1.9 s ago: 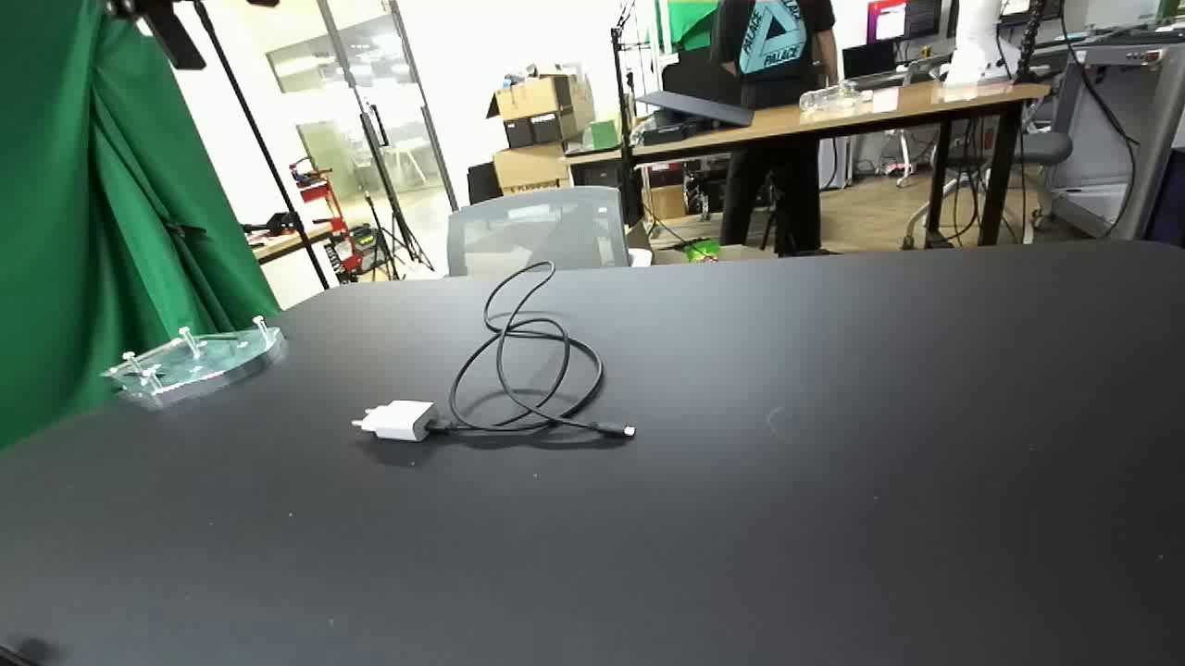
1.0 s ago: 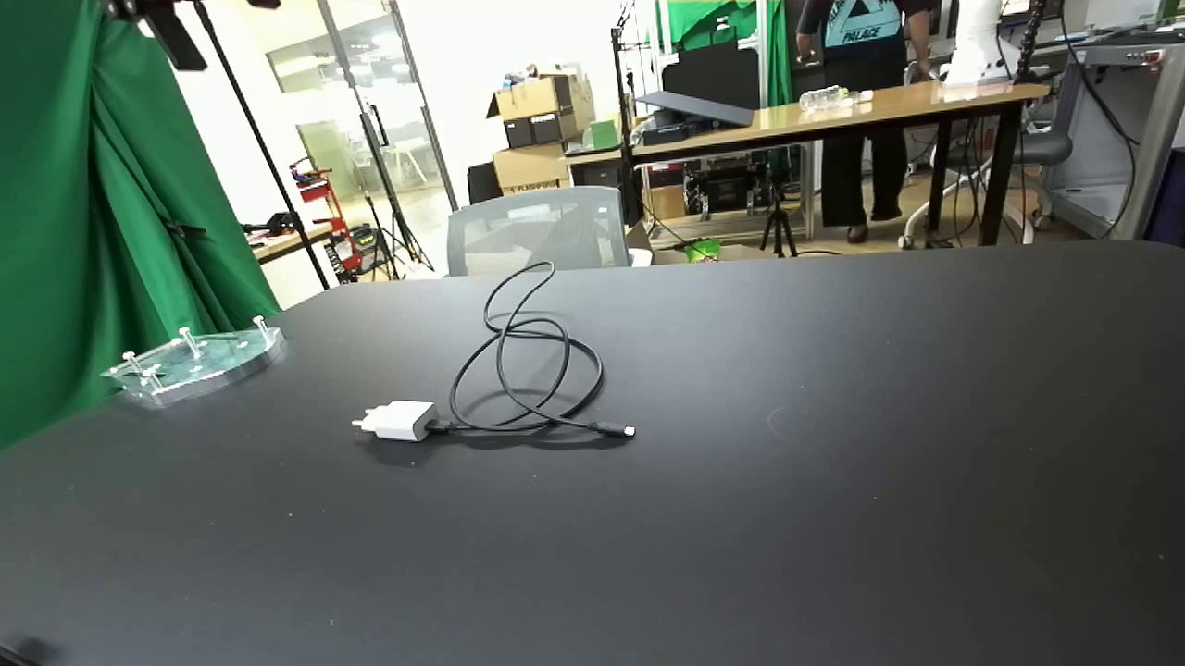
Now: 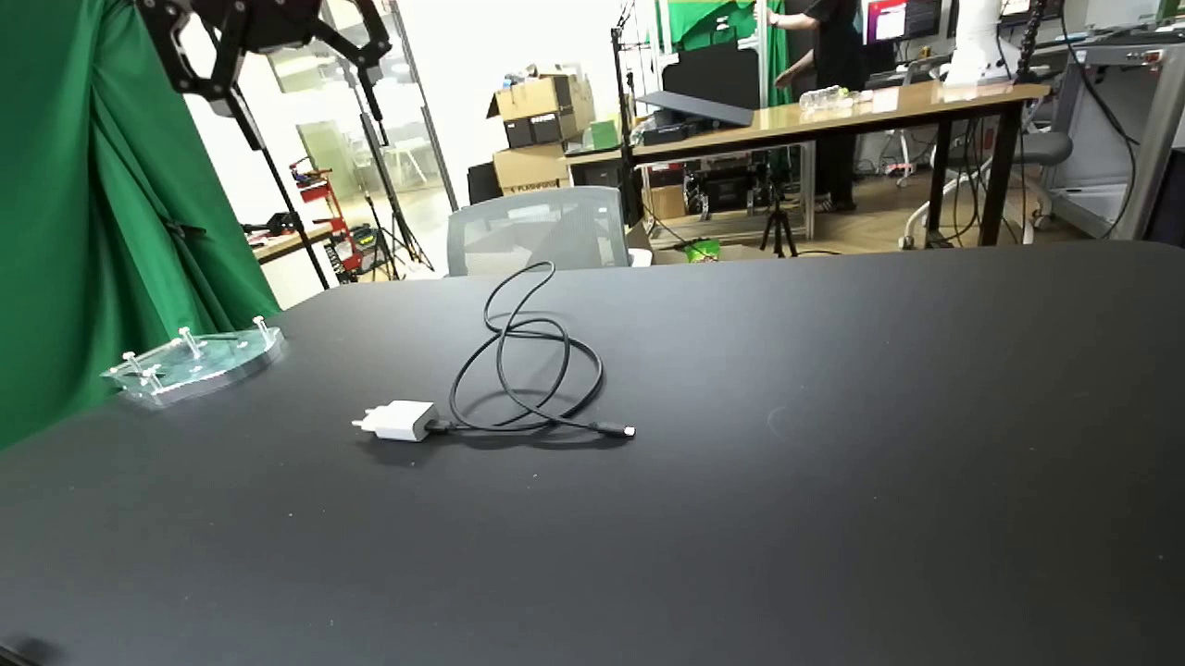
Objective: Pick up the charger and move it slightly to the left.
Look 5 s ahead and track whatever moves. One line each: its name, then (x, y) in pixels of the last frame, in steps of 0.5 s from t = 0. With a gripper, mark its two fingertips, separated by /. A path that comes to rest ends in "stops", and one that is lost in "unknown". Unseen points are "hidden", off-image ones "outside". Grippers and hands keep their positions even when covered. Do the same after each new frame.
white charger: (398, 420) (398, 420) (398, 420) (398, 420) (398, 420) (398, 420) (398, 420) (398, 420) (398, 420) (398, 420) (368, 392)
gripper: (375, 119)/(266, 145) (361, 151)/(252, 176) (377, 269)/(275, 296) (411, 323)/(322, 353) (451, 275)/(397, 322) (391, 349)/(326, 398) (392, 354)/(326, 402) (413, 372)/(348, 422) (433, 385)/(376, 439) (430, 396)/(383, 446) (403, 415)/(377, 440)

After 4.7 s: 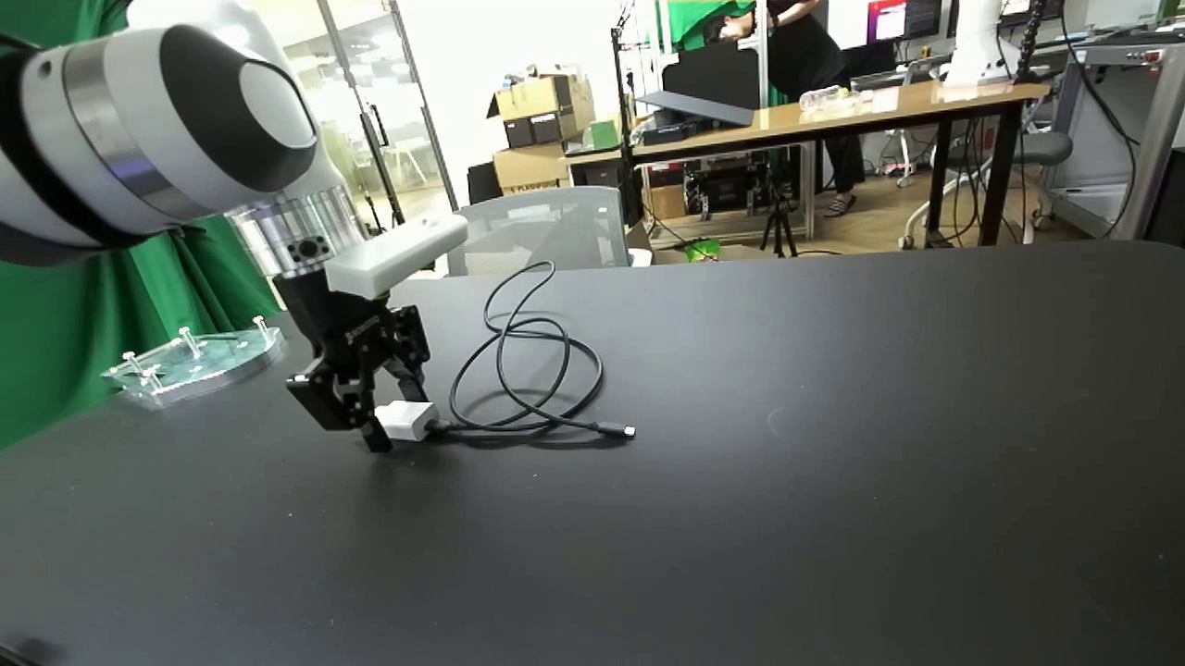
white charger: (398, 420) (342, 367) (287, 314) (294, 272) (344, 239) (394, 206) (390, 284) (355, 370) (393, 409) (455, 412) (454, 435)
black charging cable: (530, 364) (488, 350) (446, 335) (461, 318) (514, 299) (567, 279) (585, 327) (566, 369) (580, 379) (598, 378) (596, 390)
gripper: (418, 409)/(383, 446) (394, 406)/(368, 430) (322, 328)/(294, 348) (298, 242)/(266, 257) (347, 188)/(309, 202) (403, 178)/(368, 198) (396, 286)/(357, 306) (368, 368)/(330, 389) (400, 410)/(364, 433) (468, 403)/(434, 429) (470, 416)/(431, 443)

